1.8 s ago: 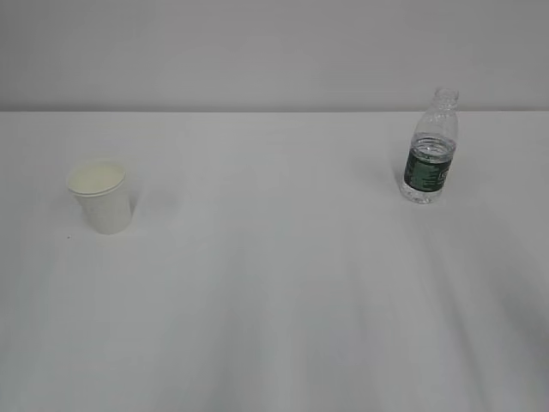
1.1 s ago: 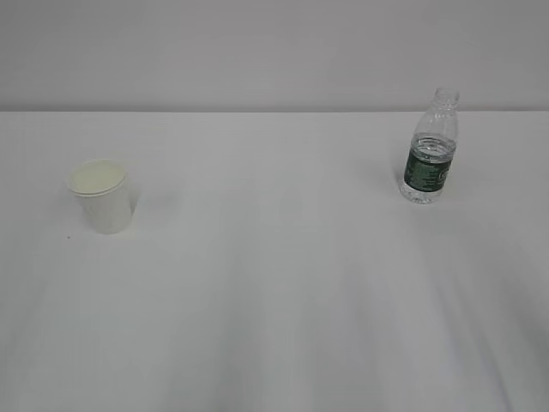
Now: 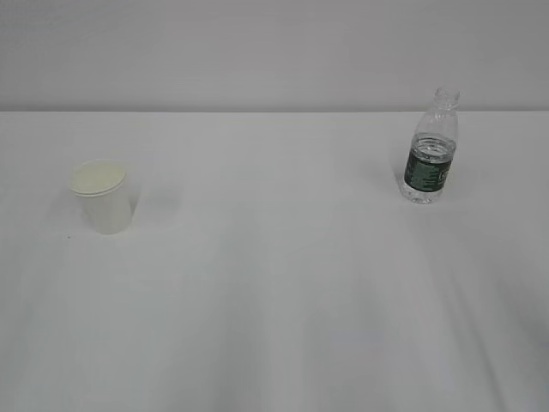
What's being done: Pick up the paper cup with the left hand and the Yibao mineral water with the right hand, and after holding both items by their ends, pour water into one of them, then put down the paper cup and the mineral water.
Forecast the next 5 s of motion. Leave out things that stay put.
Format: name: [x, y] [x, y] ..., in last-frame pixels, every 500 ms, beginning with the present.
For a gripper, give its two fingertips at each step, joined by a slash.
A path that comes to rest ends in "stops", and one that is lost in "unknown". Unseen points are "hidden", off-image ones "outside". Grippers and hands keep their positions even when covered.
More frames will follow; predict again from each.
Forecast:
robot's right gripper: outside outside outside [521, 181]/outside [483, 203]/[536, 188] [471, 212]/[522, 198] stops

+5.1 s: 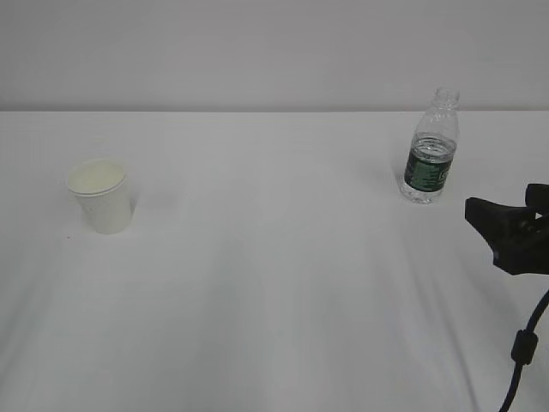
robot's left gripper: outside outside outside outside/[29, 241] outside/[29, 251] outside/[26, 237] outside/[25, 238] outside/[28, 237] [6, 257]/[45, 256] [17, 261]/[54, 262] [32, 257]/[72, 263]
robot's right gripper: [473, 210]/[524, 196] [459, 216]/[508, 203] [454, 210]/[502, 200] [456, 209]/[504, 199] [448, 214]/[495, 204] [448, 214]/[495, 204] [448, 209]/[495, 200] [444, 211]/[490, 201] [444, 210]/[490, 200] [445, 209]/[491, 199] [450, 207]/[497, 198]

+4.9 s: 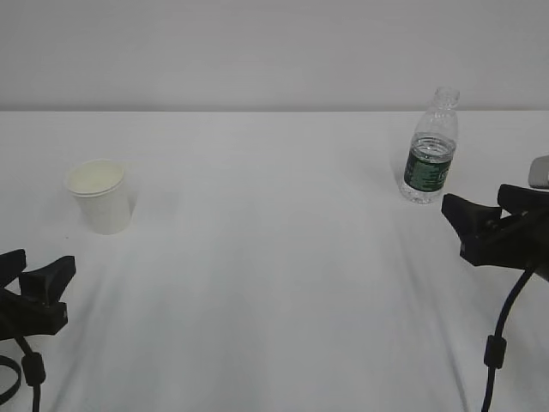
robot's left gripper: [27, 259]/[67, 263] [24, 250]/[63, 254] [27, 247]/[66, 252] [38, 234]/[76, 240] [39, 231]/[78, 235] [56, 244]/[95, 252] stops
robot's right gripper: [450, 206]/[498, 197] [441, 217]/[486, 209] [432, 212]/[476, 205] [425, 214]/[467, 208] [428, 212]/[472, 206] [430, 211]/[474, 205] [421, 204]/[464, 198] [411, 207]/[452, 201] [407, 194]/[447, 189] [407, 179]/[447, 175] [404, 179]/[442, 175]

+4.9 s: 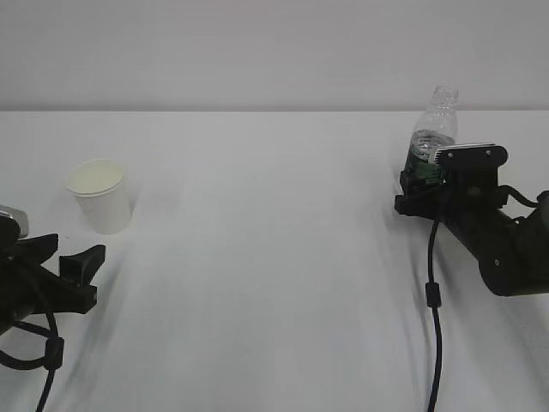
clear water bottle with green label: [430, 148] [430, 147] [430, 147] [430, 147] [429, 147] [427, 146] [425, 139] [424, 123] [423, 108] [401, 109] [383, 116]
robot's right gripper: [404, 181]/[443, 177] [404, 170]/[442, 167] [402, 163]/[440, 159] [401, 172]/[439, 168] [403, 176]/[437, 172] [402, 177]/[435, 172] [404, 177]/[434, 170] [404, 156]/[435, 149] [402, 144]/[433, 134] [378, 148]/[406, 137] [355, 161]/[380, 148]

